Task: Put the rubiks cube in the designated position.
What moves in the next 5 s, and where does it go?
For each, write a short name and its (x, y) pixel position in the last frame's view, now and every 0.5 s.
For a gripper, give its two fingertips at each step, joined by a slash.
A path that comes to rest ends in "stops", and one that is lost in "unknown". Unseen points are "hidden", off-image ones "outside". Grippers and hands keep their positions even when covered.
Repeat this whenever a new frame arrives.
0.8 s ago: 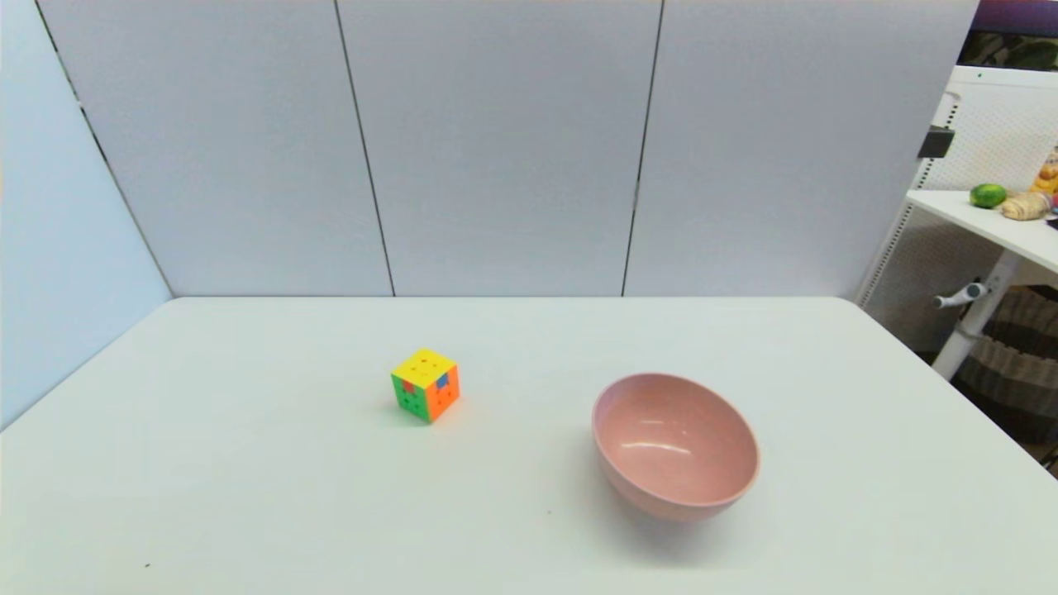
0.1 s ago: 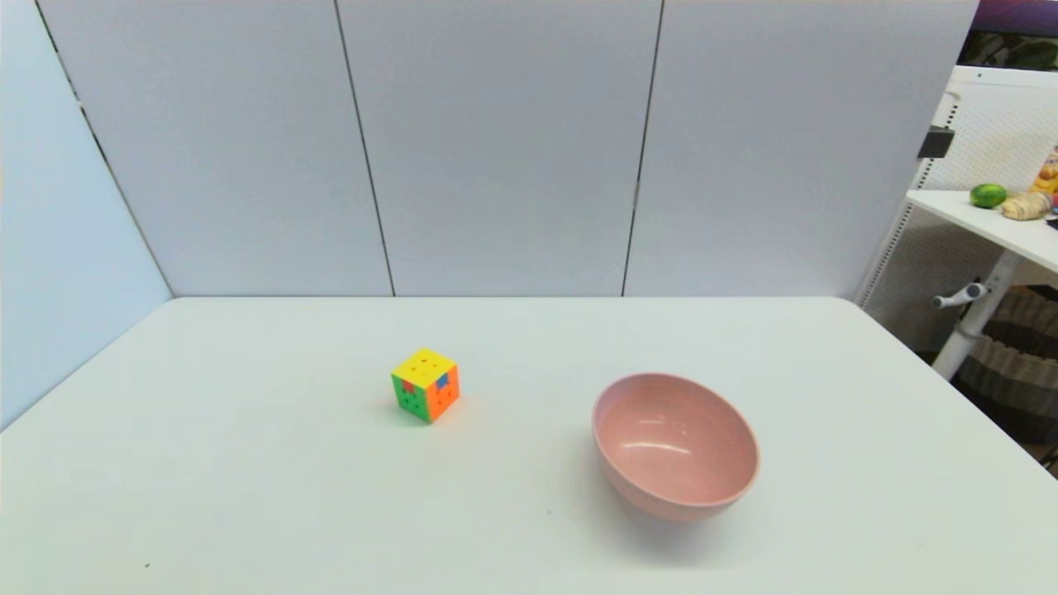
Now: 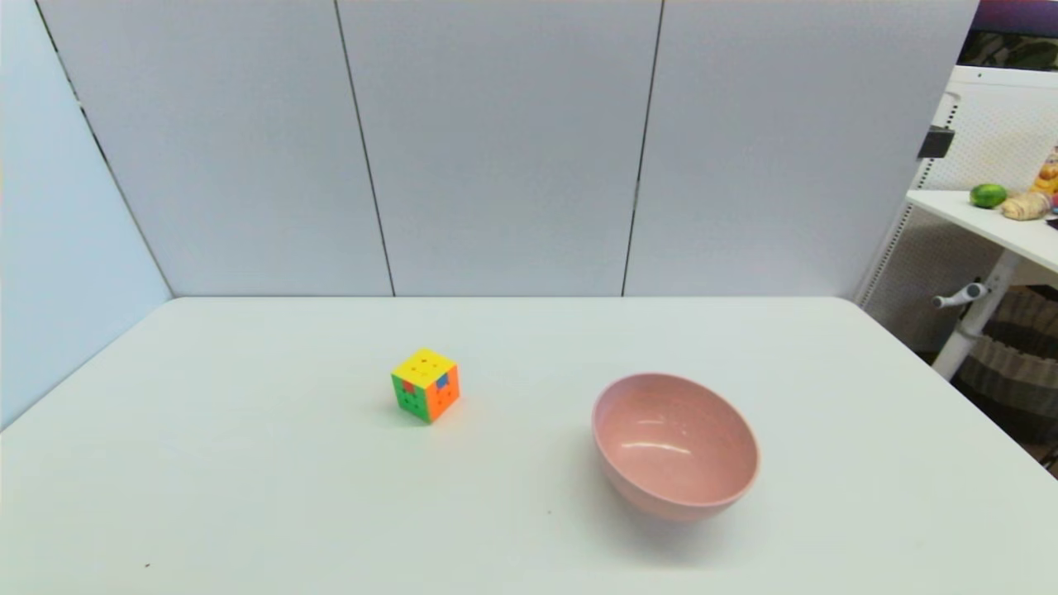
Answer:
rubiks cube: (425, 385) (425, 385) (425, 385) (425, 385) (425, 385) (424, 384) (423, 382) (464, 359) (519, 328) (605, 310) (642, 312)
robot's left gripper: outside outside (39, 276)/(155, 309) (348, 295)/(412, 340) (414, 352)/(466, 399) (412, 352)/(466, 392) (420, 362)/(454, 385) (417, 350)/(450, 370) (476, 308)/(513, 330) (599, 279)/(643, 302) (626, 288)/(667, 307)

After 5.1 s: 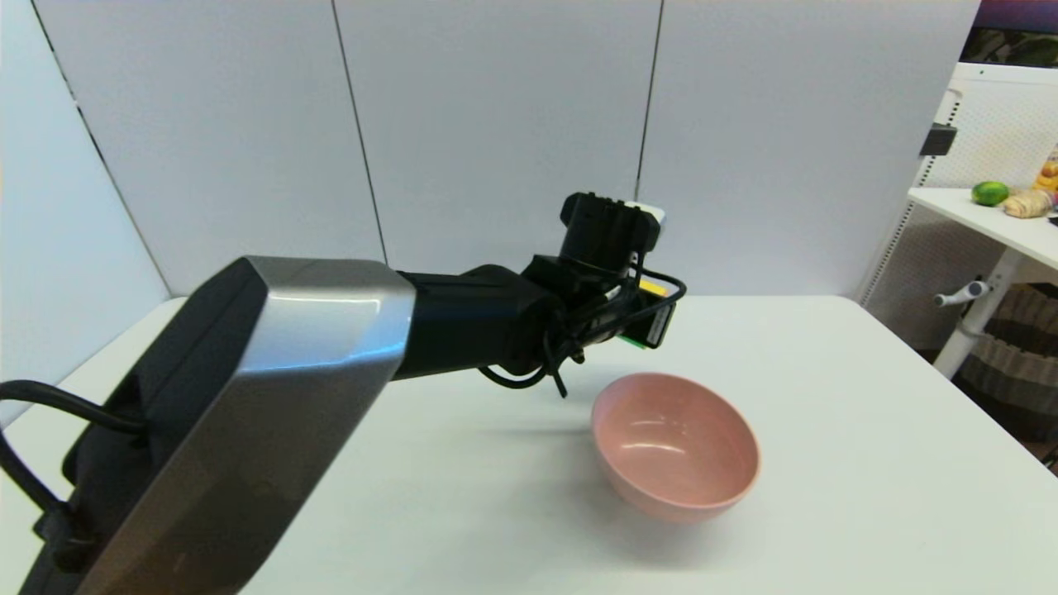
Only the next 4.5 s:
rubiks cube: (645, 312) (637, 338) (632, 355) stops
robot's left gripper: (622, 291)/(663, 308) (617, 320)/(655, 337) (622, 323)/(668, 344) (616, 314)/(676, 341) (531, 233)/(599, 254) (272, 263)/(348, 288) (66, 439)/(179, 468) outside outside outside

